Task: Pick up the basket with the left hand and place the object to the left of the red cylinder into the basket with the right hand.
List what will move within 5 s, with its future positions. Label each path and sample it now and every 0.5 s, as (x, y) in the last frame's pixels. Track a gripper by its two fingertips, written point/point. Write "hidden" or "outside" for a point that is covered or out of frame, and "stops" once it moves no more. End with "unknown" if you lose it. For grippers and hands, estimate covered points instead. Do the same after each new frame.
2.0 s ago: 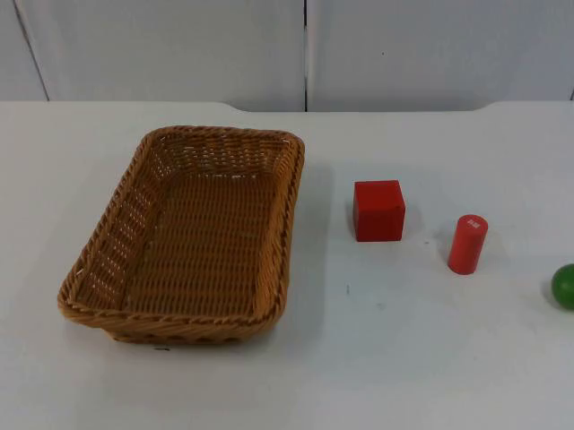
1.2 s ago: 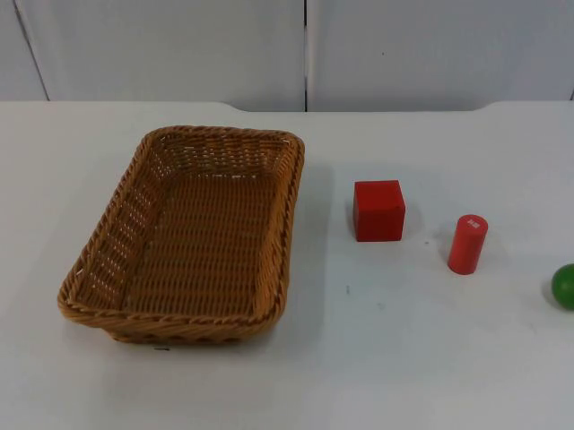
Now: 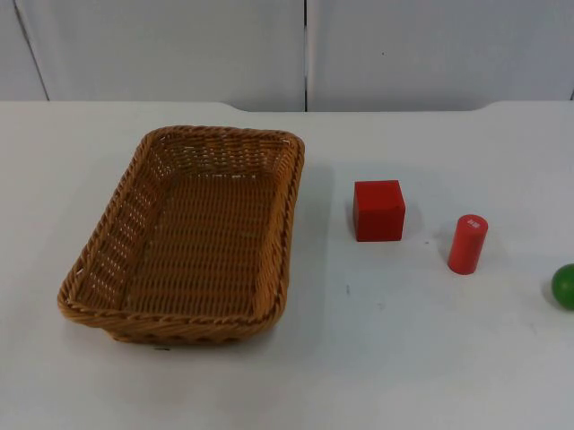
left gripper: outside (14, 131)/(0, 148) (49, 39)/(0, 58) (83, 72)/(0, 88) (128, 117)/(33, 133) (130, 154)/(37, 166) (142, 201)/(54, 211) (172, 221)/(88, 232) (179, 223)/(99, 233) (175, 229)/(104, 232) (167, 232)/(118, 230)

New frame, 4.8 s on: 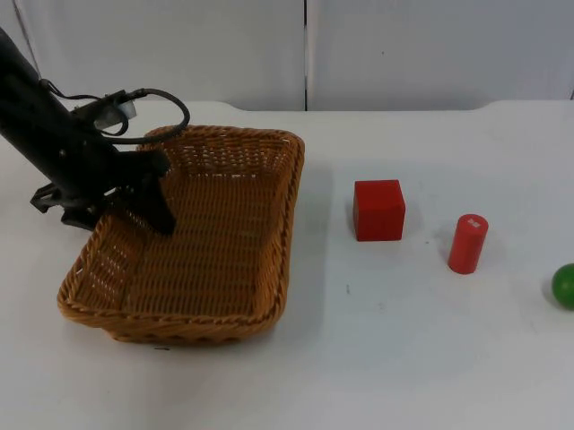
brown wicker basket: (187, 236) (194, 233) (201, 225) (182, 192) (156, 169) (129, 146) (101, 120) (78, 166) (74, 177) stops
left gripper: (169, 232)/(109, 230) (163, 233)/(132, 229) (167, 229)/(140, 226) (149, 192)/(119, 189) (121, 164)/(86, 162) (88, 134)/(49, 134) (52, 101)/(10, 103) (19, 150)/(0, 153) (14, 160)/(0, 163) stops

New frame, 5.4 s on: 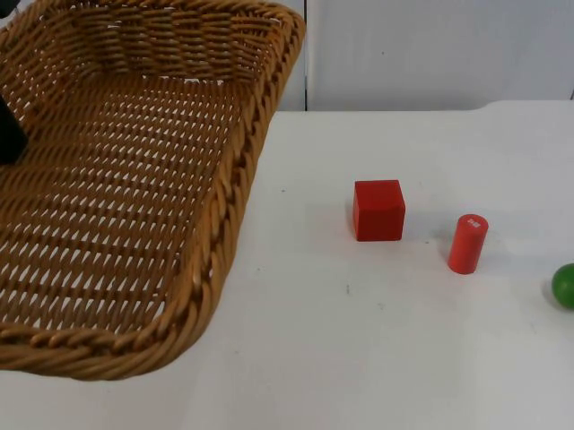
brown wicker basket: (74, 177) (74, 177) (74, 176) (76, 175) (82, 168) (82, 168) (82, 168) (82, 167) (86, 163) (89, 160) (91, 159)
left gripper: (13, 160)/(0, 164) (13, 160)/(0, 164) (14, 159)/(0, 163) (17, 158)/(0, 161) (23, 154)/(0, 158) (23, 154)/(0, 158) (23, 154)/(0, 158) (24, 154)/(0, 157) (27, 152)/(0, 155) (30, 150)/(0, 153) (31, 149)/(0, 152)
right gripper: outside outside outside outside (457, 62)/(466, 7) (403, 157)/(426, 89) (381, 203)/(403, 131) (376, 244)/(383, 174) (375, 250)/(381, 180) (374, 256)/(379, 186) (373, 248)/(378, 189)

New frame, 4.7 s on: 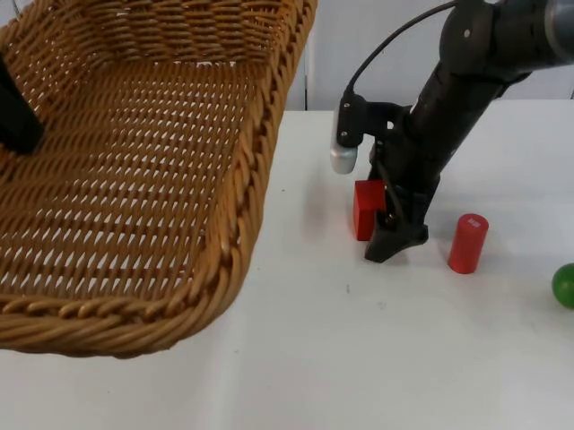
brown wicker basket: (91, 159) (91, 159) (91, 159) (91, 159) (91, 159) (91, 159) (91, 159) (91, 159) (90, 161) (87, 165) (84, 172)
red cube: (379, 211) (381, 208) (381, 207) hidden hidden hidden hidden hidden (174, 4) (173, 27) (160, 65)
right gripper: (374, 258)/(378, 188) (372, 242)/(378, 190) (371, 232)/(378, 191) outside outside outside outside outside (138, 18)/(186, 0) (136, 48)/(185, 11) (121, 70)/(183, 7)

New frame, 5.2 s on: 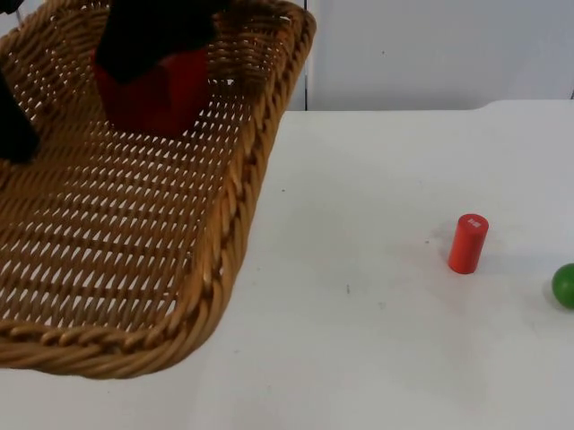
brown wicker basket: (83, 176) (83, 176) (83, 176) (83, 176) (83, 176) (83, 176) (92, 170) (123, 192) (151, 224) (164, 228) (171, 234)
red cube: (151, 80) (151, 80) (151, 80) (151, 80) (151, 80) (151, 80) (153, 80) (177, 114) (199, 157) (207, 172) (209, 180)
left gripper: (27, 159)/(0, 162) (27, 159)/(0, 162) (27, 159)/(0, 162) (27, 159)/(0, 162) (27, 159)/(0, 162) (27, 159)/(0, 162) (38, 157)/(0, 158) (76, 183)/(38, 180) (112, 217)/(80, 211) (129, 224)/(100, 218) (135, 230)/(108, 224)

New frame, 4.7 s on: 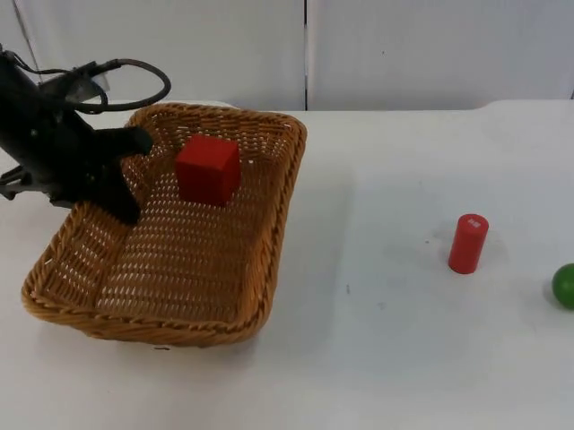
brown wicker basket: (169, 225) (172, 240) (182, 236) (186, 235) (188, 236) stops
red cube: (208, 170) (210, 187) (217, 184) (220, 183) (222, 185) (224, 188) stops
left gripper: (133, 221)/(105, 215) (137, 236)/(110, 230) (148, 236)/(122, 231) (153, 235)/(127, 231) (166, 229)/(120, 235) (181, 220)/(110, 239) (185, 219)/(99, 243) (174, 228)/(88, 249) (174, 228)/(88, 249) (163, 210)/(75, 232) (152, 193)/(62, 215)

